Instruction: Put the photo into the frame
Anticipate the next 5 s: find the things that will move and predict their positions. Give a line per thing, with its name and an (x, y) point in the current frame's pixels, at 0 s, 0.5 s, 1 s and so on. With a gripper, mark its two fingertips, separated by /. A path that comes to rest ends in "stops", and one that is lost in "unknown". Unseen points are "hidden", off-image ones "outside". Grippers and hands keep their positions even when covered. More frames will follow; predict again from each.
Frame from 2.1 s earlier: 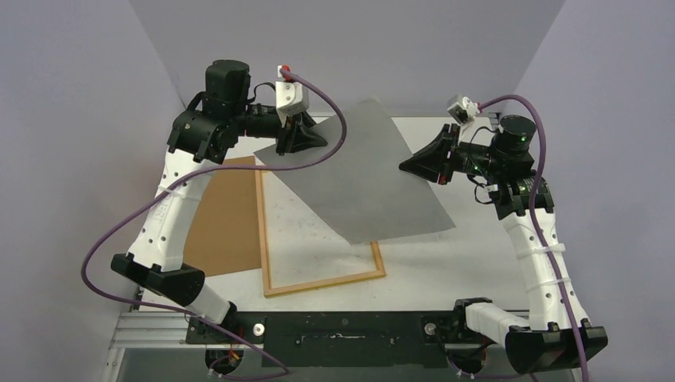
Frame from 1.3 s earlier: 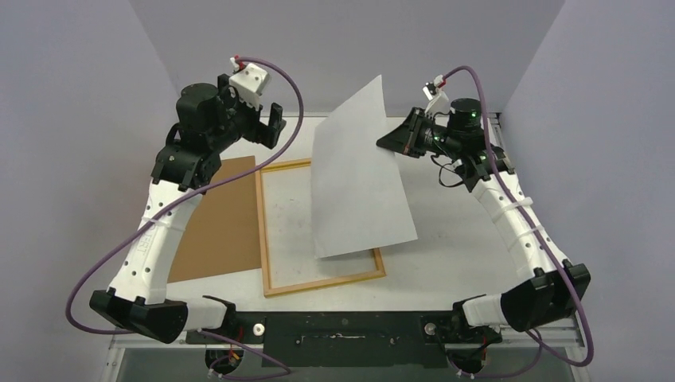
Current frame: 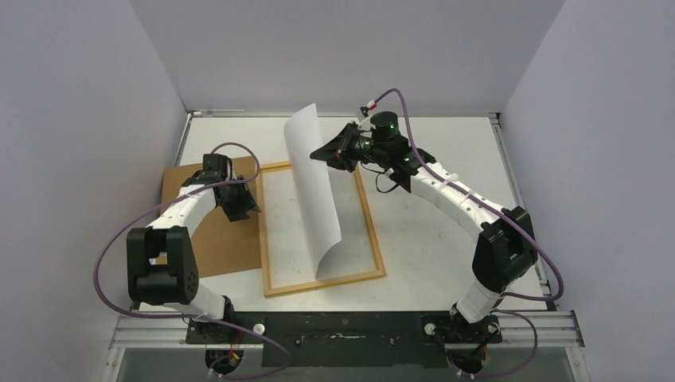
white photo sheet: (314, 192) (304, 198) (307, 210) (311, 222) stops
robot's right gripper: (313, 155)/(314, 156) (317, 157)/(318, 159) (346, 184)/(347, 185) (343, 193)/(344, 194) (347, 199)/(349, 200) (343, 196)/(345, 197) (344, 197)/(347, 198) (346, 198)/(356, 200) (353, 199)/(355, 199) stops

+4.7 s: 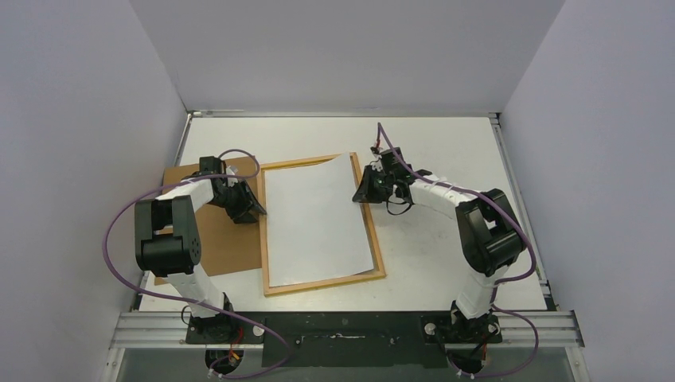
white photo sheet: (316, 221) (315, 222) (319, 222) (328, 220) (345, 217) (352, 215) (352, 215) (352, 215) (352, 215) (353, 215) (360, 214)
wooden picture frame: (315, 222) (315, 222) (319, 222) (328, 220) (345, 217) (352, 215) (352, 215) (352, 215) (352, 215) (353, 215) (360, 214)
brown backing board: (209, 218) (209, 218) (209, 218) (209, 218) (209, 218) (209, 218) (209, 218) (213, 218) (227, 217) (238, 215) (238, 215)
robot's left gripper: (256, 219)/(265, 212) (257, 219)/(265, 212) (260, 217)/(269, 210) (273, 215)/(282, 209) (295, 208)/(304, 202) (276, 194)/(293, 186) (206, 196)/(235, 184) (215, 223)/(236, 210) (238, 220)/(257, 209) (244, 220)/(262, 208) (198, 214)/(221, 198)
robot's right gripper: (353, 199)/(356, 200) (351, 198)/(363, 201) (368, 190)/(389, 197) (362, 203)/(382, 211) (384, 201)/(405, 210) (396, 177)/(418, 187) (325, 174)/(346, 182) (281, 195)/(301, 203) (277, 204)/(297, 212) (270, 214)/(292, 219) (279, 212)/(302, 214)

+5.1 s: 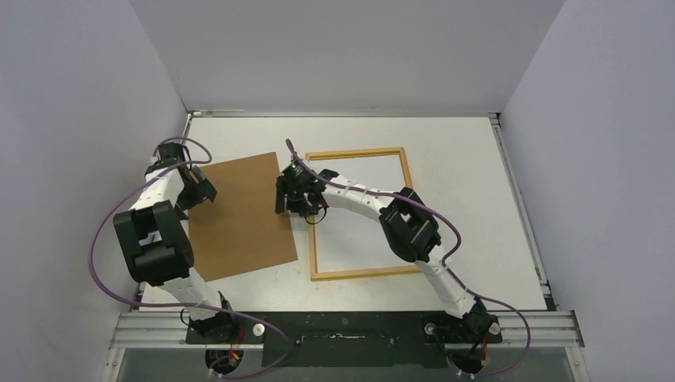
brown backing board: (238, 215) (238, 215) (238, 214) (241, 211) (244, 210) (255, 210) (274, 213) (286, 221) stops
robot's left gripper: (187, 217)/(210, 201) (182, 229)/(202, 214) (188, 223)/(202, 209) (193, 215)/(201, 205) (195, 219)/(203, 209) (207, 223)/(215, 213) (226, 228)/(234, 218) (237, 232)/(244, 222) stops
robot's right gripper: (278, 212)/(300, 214) (271, 212)/(293, 215) (267, 211)/(288, 215) (274, 209)/(290, 212) (287, 208)/(291, 209) (297, 201)/(300, 202) (319, 206)/(323, 206) (327, 217)/(337, 217) (328, 224)/(346, 225) (330, 229)/(346, 230) (329, 219)/(338, 223)

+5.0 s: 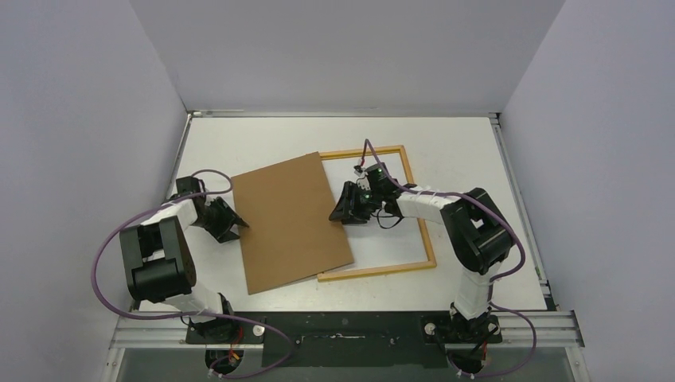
brown backing board: (289, 221) (286, 213) (287, 204) (291, 187) (295, 171) (295, 163) (291, 161) (288, 161) (288, 158) (282, 149) (258, 136)
robot's left gripper: (240, 235)/(248, 225) (240, 234)/(248, 224) (234, 232)/(246, 220) (218, 195)/(241, 186) (244, 169)/(272, 180) (261, 180)/(283, 203) (264, 185)/(276, 200) (266, 183)/(271, 191) (263, 176)/(264, 178) (260, 171)/(262, 173) (248, 150)/(250, 152)
robot's right gripper: (329, 218)/(338, 222) (315, 202)/(317, 204) (318, 201)/(319, 202) (320, 173)/(322, 175) (325, 162)/(326, 165) (323, 157)/(323, 160) (320, 155)/(320, 158) (318, 156)/(319, 159) (316, 155)/(317, 159) (308, 117)/(310, 146) (321, 89)/(323, 111)

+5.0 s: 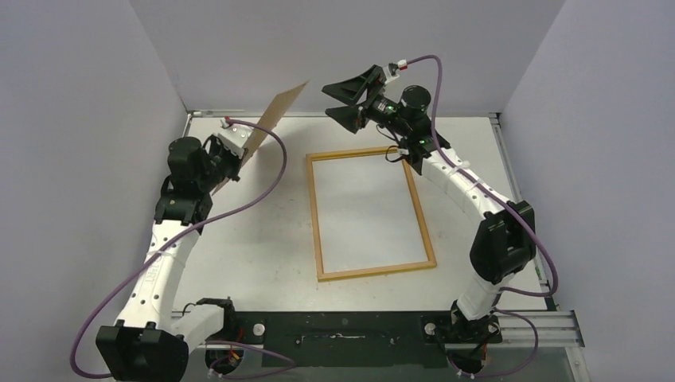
brown backing board: (256, 135) (264, 135) (271, 144) (293, 143) (318, 146) (321, 142) (323, 142) (324, 143) (327, 146) (332, 155) (334, 176)
robot's left gripper: (246, 147)/(248, 149) (243, 135)/(246, 137) (249, 137)/(251, 139) (256, 132)/(258, 134) (269, 135)/(270, 138) (271, 131)/(272, 133) (272, 129)/(273, 132) (273, 128)/(273, 130) (273, 128)/(274, 130) (274, 126)/(274, 129) (261, 111)/(273, 123)
robot's right gripper: (323, 89)/(326, 110) (338, 112)/(357, 107) (348, 125)/(369, 106) (357, 133)/(377, 106) (365, 139)/(376, 110) (367, 128)/(365, 114) (368, 130)/(365, 113) (366, 119)/(367, 106) (371, 127)/(375, 118) (381, 136)/(381, 134) (365, 146)/(365, 146)

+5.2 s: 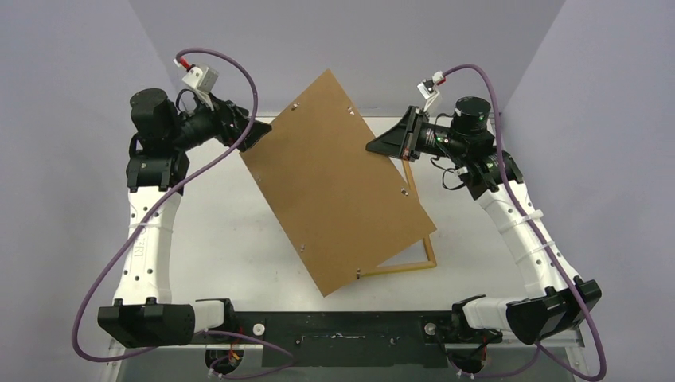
white photo sheet: (366, 212) (366, 212) (366, 212) (366, 212) (366, 212) (354, 210) (343, 208) stops
wooden picture frame: (366, 212) (366, 212) (366, 212) (366, 212) (366, 212) (354, 210) (343, 208) stops
brown backing board: (334, 185) (348, 190) (364, 182) (385, 172) (400, 171) (391, 173) (376, 175) (351, 177) (340, 179) (337, 183) (335, 184)
robot's left gripper: (248, 110)/(271, 125) (220, 127)/(252, 127) (231, 182)/(252, 171) (290, 212)/(315, 201) (308, 213)/(317, 210) (308, 206)/(312, 205) (285, 202)/(291, 201) (267, 190)/(277, 184) (275, 196)/(281, 192) (277, 200)/(283, 195) (279, 199)/(285, 195)
robot's right gripper: (367, 146)/(368, 146) (377, 154)/(378, 156) (399, 145)/(401, 147) (428, 130)/(431, 132) (433, 137)/(436, 139) (430, 138)/(433, 140) (396, 139)/(398, 141) (374, 139)/(377, 140) (366, 143)/(368, 144) (363, 149)/(365, 150) (363, 151)/(365, 153)

